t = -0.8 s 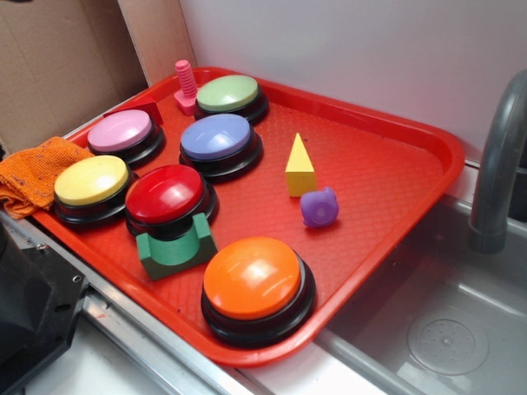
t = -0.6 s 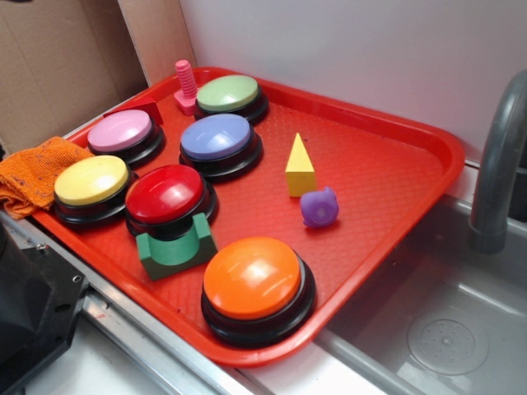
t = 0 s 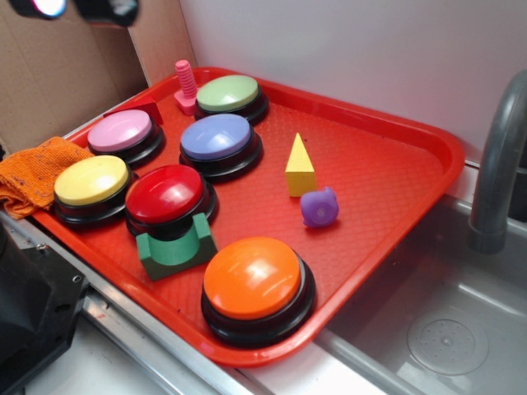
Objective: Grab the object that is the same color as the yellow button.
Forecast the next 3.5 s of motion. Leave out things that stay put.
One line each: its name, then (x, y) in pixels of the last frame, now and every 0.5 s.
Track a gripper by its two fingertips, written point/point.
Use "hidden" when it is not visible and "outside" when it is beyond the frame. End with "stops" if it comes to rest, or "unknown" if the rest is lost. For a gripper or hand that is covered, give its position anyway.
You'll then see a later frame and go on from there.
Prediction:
yellow triangular block: (301, 169) (301, 169) (301, 169) (302, 169) (308, 169) (298, 158) (251, 102) (180, 38)
robot's right gripper: (63, 22)/(120, 25) (186, 87)/(251, 83) (250, 137)/(315, 129) (282, 165)/(346, 154) (298, 183)/(354, 171) (294, 177)/(331, 173) (268, 122)/(302, 124) (202, 48)/(232, 51)

